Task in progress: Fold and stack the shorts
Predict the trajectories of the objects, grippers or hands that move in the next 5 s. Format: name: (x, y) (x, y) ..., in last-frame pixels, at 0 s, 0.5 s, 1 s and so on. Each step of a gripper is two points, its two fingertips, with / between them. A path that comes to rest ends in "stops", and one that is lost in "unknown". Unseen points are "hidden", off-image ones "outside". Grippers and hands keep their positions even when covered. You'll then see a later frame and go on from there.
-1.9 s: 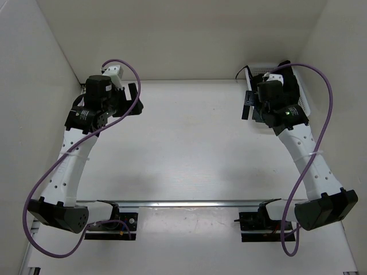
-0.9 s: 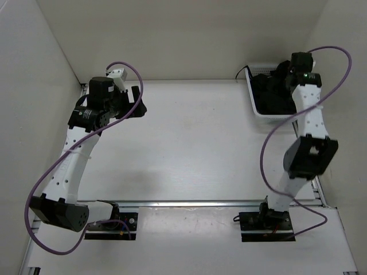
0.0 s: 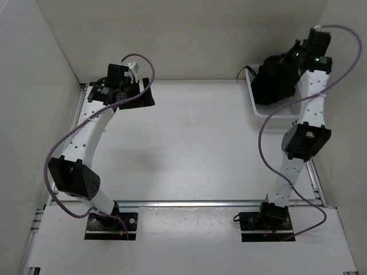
black shorts: (275, 80) (248, 121) (223, 160) (225, 159) (225, 159) (229, 159) (231, 161) (233, 162) (233, 160) (214, 143) (170, 104)
robot's left gripper: (136, 105)/(154, 103) (119, 104)/(138, 97) (114, 101)/(132, 94) (125, 126)/(143, 120) (127, 127)/(144, 120) (129, 127)/(146, 121) (164, 128)/(180, 127) (171, 163)/(188, 165) (184, 153)/(196, 155) (167, 122)/(167, 122) (127, 62)/(127, 62)
robot's right gripper: (278, 61)/(278, 61) (270, 20)/(270, 20) (204, 84)/(219, 87) (193, 144)/(211, 140) (184, 169)/(194, 164) (204, 135)/(204, 135) (234, 134)/(234, 134) (241, 132)/(241, 132) (244, 132)/(244, 132) (235, 125)/(235, 125) (220, 87)/(220, 87)

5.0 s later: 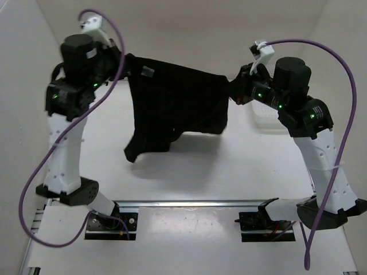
black shorts: (174, 103) (134, 114) (165, 136) (174, 137) (177, 137) (177, 137) (162, 134) (149, 133) (149, 133) (149, 133) (170, 133)
robot's left gripper: (131, 61)/(131, 61) (77, 58)/(77, 58) (145, 74)/(163, 70) (118, 108)/(137, 102) (133, 146)/(149, 141) (138, 139)/(138, 139) (107, 112)/(107, 112) (104, 123)/(119, 115) (134, 172)/(149, 165) (146, 191)/(158, 184) (153, 164)/(153, 164)
robot's right gripper: (222, 87)/(222, 87) (194, 108)/(194, 108) (219, 128)/(232, 134) (222, 132)/(225, 133) (206, 142)/(221, 144) (204, 151)/(217, 154) (197, 153)/(205, 156) (197, 140)/(213, 142) (192, 122)/(206, 124) (199, 125)/(199, 125) (218, 138)/(218, 138)

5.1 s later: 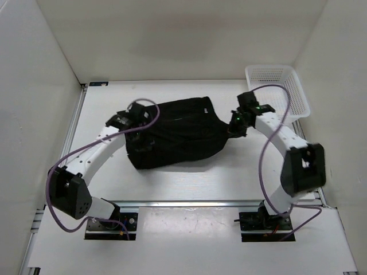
black shorts: (177, 132) (178, 112) (187, 106) (190, 140) (190, 141) (190, 141) (190, 141) (189, 140) (182, 132) (180, 130) (179, 129)
robot's left gripper: (151, 149)/(151, 149) (137, 94)/(137, 94) (131, 102)/(131, 102) (138, 134)/(149, 130) (130, 152)/(141, 148) (157, 132)/(170, 131) (166, 142)/(171, 142) (167, 138)/(167, 138) (165, 103)/(166, 103) (136, 124)/(150, 121) (128, 164)/(143, 156)
robot's right gripper: (226, 137)/(226, 137) (225, 105)/(225, 105) (232, 118)/(232, 118) (226, 131)/(240, 137) (229, 170)/(239, 175) (222, 158)/(233, 161) (220, 158)/(226, 160) (225, 151)/(225, 151) (227, 121)/(227, 121) (226, 127)/(241, 132) (219, 145)/(232, 152)

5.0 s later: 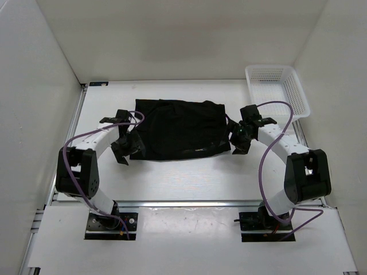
black shorts: (179, 129) (179, 129) (179, 129) (178, 127) (182, 124) (188, 98) (187, 108) (179, 116) (172, 91) (176, 102) (171, 134)
robot's left gripper: (128, 164)/(143, 156) (137, 155)/(137, 155) (137, 153)/(137, 153) (136, 154)/(136, 154) (135, 147)/(135, 147) (115, 70)/(115, 70) (97, 79)/(97, 79) (98, 63)/(98, 63) (93, 40)/(93, 40) (108, 99)/(108, 99) (108, 150)/(108, 150)
robot's right gripper: (219, 145)/(232, 152) (219, 144)/(231, 153) (215, 149)/(221, 154) (218, 148)/(218, 148) (226, 150)/(226, 150) (233, 73)/(233, 73) (253, 86)/(253, 86) (247, 79)/(247, 79) (227, 47)/(227, 47) (224, 103)/(224, 103) (215, 158)/(215, 158)

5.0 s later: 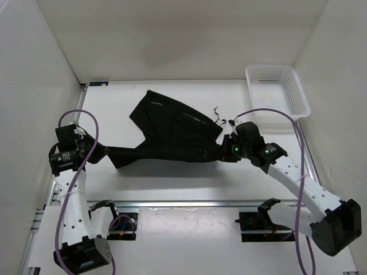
black shorts: (171, 133) (169, 150) (168, 152) (168, 151) (174, 146) (184, 136) stops
robot's left gripper: (108, 149)/(108, 149) (86, 159)/(98, 141) (106, 128)/(110, 124) (135, 123)/(143, 119) (137, 118)/(145, 114) (139, 111)/(148, 106) (143, 116)/(143, 116) (134, 131)/(136, 130) (134, 131)/(139, 129) (141, 171)/(152, 166) (135, 158)/(144, 153)
robot's right gripper: (216, 157)/(216, 157) (204, 187)/(220, 184) (217, 144)/(227, 147) (208, 135)/(220, 138) (220, 119)/(221, 119) (208, 108)/(223, 111) (213, 106)/(229, 110) (218, 120)/(234, 123) (225, 131)/(239, 135) (229, 143)/(239, 148) (232, 150)/(232, 150)

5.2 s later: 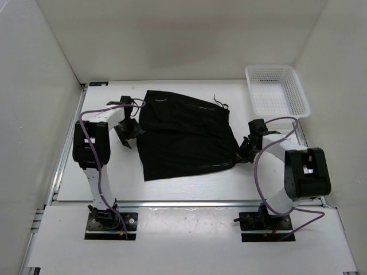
black shorts: (185, 136) (186, 139) (186, 142) (186, 142) (188, 143) (191, 140) (189, 126) (193, 120) stops
robot's left gripper: (131, 148)/(141, 142) (127, 156)/(140, 149) (143, 190)/(154, 184) (148, 189)/(148, 189) (144, 182)/(144, 182) (144, 145)/(144, 145) (149, 97)/(149, 97) (142, 96)/(156, 87) (138, 125)/(154, 118) (149, 132)/(157, 127) (148, 131)/(148, 130)
robot's right gripper: (234, 161)/(234, 161) (230, 161)/(240, 168) (232, 160)/(243, 167) (233, 159)/(241, 165) (236, 175)/(236, 175) (244, 173)/(244, 173) (244, 135)/(244, 135) (235, 103)/(248, 112) (229, 145)/(243, 154) (225, 139)/(234, 149) (230, 143)/(230, 143)

